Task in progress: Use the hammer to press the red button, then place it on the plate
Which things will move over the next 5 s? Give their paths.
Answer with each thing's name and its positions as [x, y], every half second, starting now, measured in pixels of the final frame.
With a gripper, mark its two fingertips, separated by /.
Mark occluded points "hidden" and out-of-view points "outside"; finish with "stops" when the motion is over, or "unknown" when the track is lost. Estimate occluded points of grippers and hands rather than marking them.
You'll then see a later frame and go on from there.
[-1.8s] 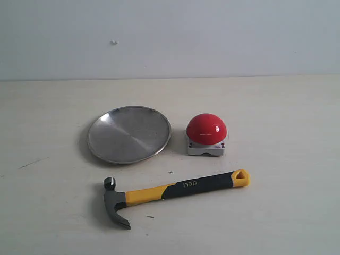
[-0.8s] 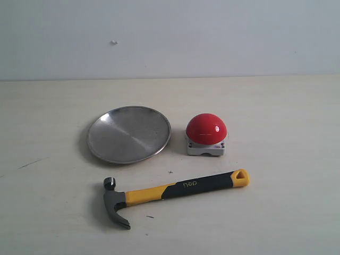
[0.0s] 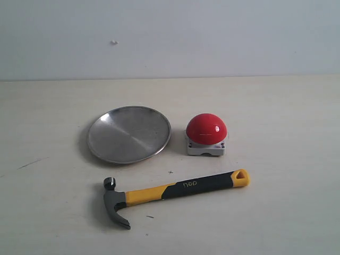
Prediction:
robot's right gripper: outside outside outside outside outside [316, 103]/[316, 103] [250, 160]/[250, 159] [159, 196]/[159, 196] [149, 192]/[149, 192] [144, 187]/[144, 185] [145, 189]/[145, 186]

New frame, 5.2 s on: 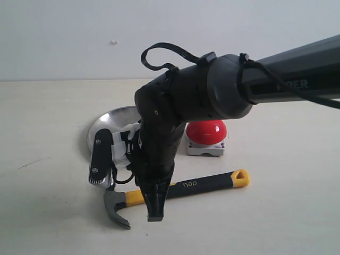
robot's right gripper: [147, 189]/[147, 186] [149, 191]/[149, 188] [150, 195]/[150, 192] [141, 186]/[141, 183] [149, 181]/[151, 165] [162, 195]/[163, 171] [139, 194]/[139, 167] [139, 199]/[139, 172] [137, 200]/[136, 174] [139, 209]/[138, 184] [133, 212]/[133, 187]

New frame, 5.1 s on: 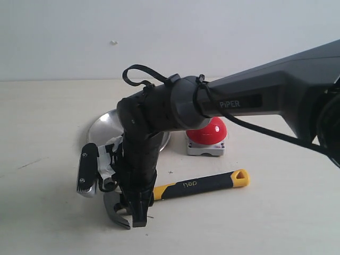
yellow and black claw hammer: [174, 193] [174, 193] [174, 193] [175, 193] [176, 194] [176, 194] [177, 195] [179, 197] [180, 202] [159, 196] [124, 182]
robot's right gripper: [133, 212]/[132, 187] [134, 212]/[134, 187] [136, 213]/[138, 188] [137, 212]/[139, 187] [140, 205]/[140, 190] [140, 204]/[141, 189] [141, 205]/[142, 190] [142, 207]/[144, 192] [142, 208]/[144, 192] [124, 204]/[130, 188] [91, 161]/[105, 149]

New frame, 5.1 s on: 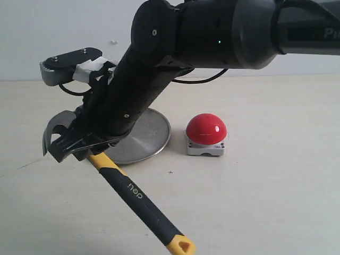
yellow and black claw hammer: [117, 180] [86, 185] [111, 173] [119, 170] [128, 156] [156, 148] [170, 146] [156, 140] [136, 133] [123, 129] [122, 132]
robot's right gripper: [78, 154]/[93, 143] [34, 144]/[53, 136] [81, 142]/[97, 132] [85, 130]/[102, 122] [88, 127]/[105, 119] [124, 108]/[141, 101] [145, 101]/[161, 95] [173, 78]/[191, 75] [142, 79]/[158, 82] [125, 75]/[138, 81] [127, 81]/[140, 86]

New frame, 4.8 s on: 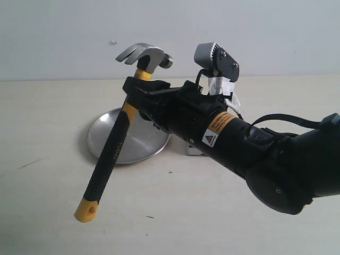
yellow and black claw hammer: [121, 131] [125, 134] [129, 136] [132, 141] [135, 146] [130, 150] [129, 152] [129, 153] [129, 155] stops
robot's left gripper: outside [18, 66]/[18, 66] [79, 137]/[89, 141] [88, 157]/[104, 162] [107, 173]/[121, 184] [106, 175]/[121, 188] [109, 189]/[124, 203] [110, 190]/[124, 205] [113, 188]/[127, 202] [117, 188]/[131, 202] [118, 187]/[133, 201]
robot's right gripper: [127, 81]/[140, 86] [128, 80]/[141, 86] [137, 82]/[149, 88] [140, 92]/[153, 98] [142, 97]/[155, 103] [139, 99]/[151, 105] [138, 101]/[151, 107] [137, 104]/[150, 109] stops

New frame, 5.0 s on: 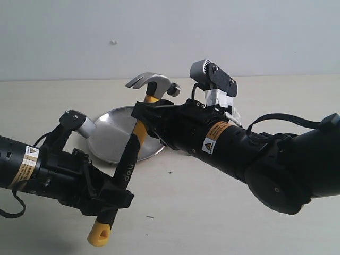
yellow and black claw hammer: [130, 157] [130, 157] [130, 158] [130, 159] [133, 159] [137, 152] [139, 148] [139, 149] [140, 144] [141, 140] [142, 132]
robot's left gripper: [118, 187]/[133, 201] [123, 190]/[138, 202] [127, 196]/[142, 207] [134, 202]/[148, 216] [137, 205]/[145, 213] [138, 190]/[145, 197] [137, 181]/[144, 188] [136, 180]/[144, 187] [137, 176]/[145, 183] [138, 172]/[146, 178] [140, 162]/[148, 168]
robot's right gripper: [137, 106]/[150, 112] [137, 106]/[150, 112] [137, 107]/[149, 112] [137, 108]/[150, 114] [139, 109]/[152, 115] [136, 115]/[158, 123] [137, 122]/[163, 131] [147, 118]/[176, 129] [183, 141]/[208, 142] [302, 149]/[302, 149] [334, 156]/[334, 156]

